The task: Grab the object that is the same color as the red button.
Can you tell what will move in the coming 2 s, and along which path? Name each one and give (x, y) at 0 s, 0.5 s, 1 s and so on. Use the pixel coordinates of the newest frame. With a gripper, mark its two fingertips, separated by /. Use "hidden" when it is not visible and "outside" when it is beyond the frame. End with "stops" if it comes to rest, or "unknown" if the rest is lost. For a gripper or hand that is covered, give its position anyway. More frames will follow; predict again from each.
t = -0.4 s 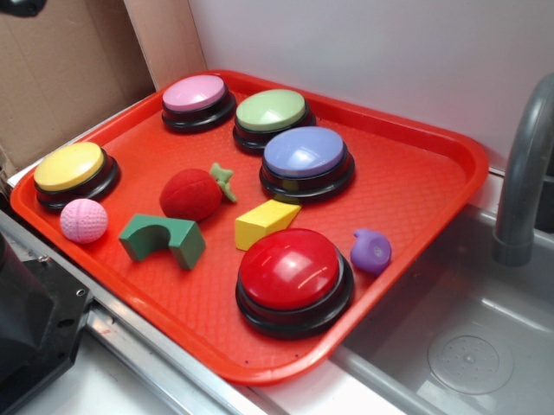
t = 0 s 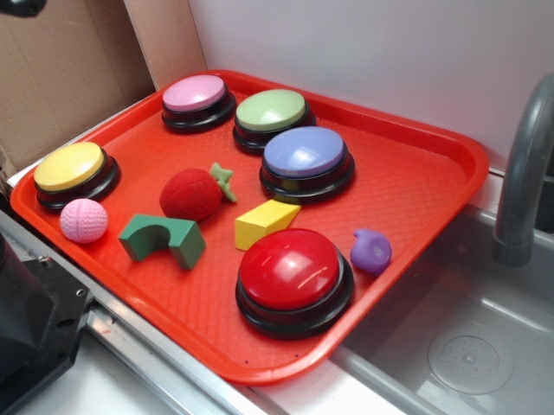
red plush strawberry: (196, 194) (196, 194) (196, 194) (199, 197) (206, 201)
robot's right gripper: outside/(25, 23) (65, 76)/(112, 84) (137, 133)/(188, 148) (158, 167)/(207, 187) (175, 187)/(216, 206)

